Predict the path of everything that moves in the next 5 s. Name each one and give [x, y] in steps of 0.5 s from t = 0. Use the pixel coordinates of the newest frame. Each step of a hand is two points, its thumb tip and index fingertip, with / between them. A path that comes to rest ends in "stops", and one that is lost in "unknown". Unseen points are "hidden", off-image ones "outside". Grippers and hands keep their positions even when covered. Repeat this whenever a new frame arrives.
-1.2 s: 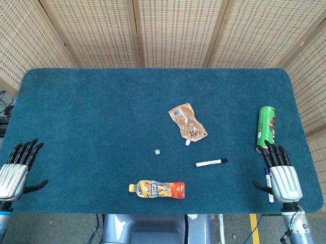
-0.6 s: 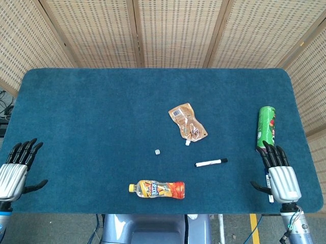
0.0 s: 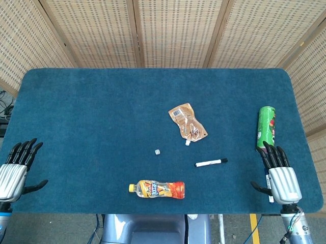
left robot hand: [47, 180]/[42, 143] [49, 182]/[44, 144] [50, 182]/[46, 145] [51, 182]/[47, 145] [52, 183]/[49, 146] stops
right robot hand: [251, 182]/[257, 147] [240, 177]/[242, 145] [215, 168]/[210, 141] [186, 166]/[179, 145] [173, 164]/[167, 150] [167, 160]/[162, 149] [160, 157]/[156, 149] [158, 156]/[154, 149] stops

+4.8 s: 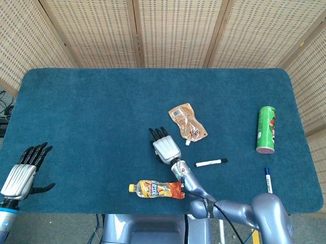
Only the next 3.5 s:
small white die: [157, 152] [158, 152] [158, 152] [158, 150] [163, 140] [170, 134] [167, 138] [156, 143]
right robot hand: [157, 155]/[155, 149] [158, 155]/[156, 150] [158, 155]/[156, 150] [159, 152]/[157, 148] [164, 143]/[161, 138] [171, 137]/[167, 129] [175, 138]/[169, 123] [181, 137]/[174, 119]

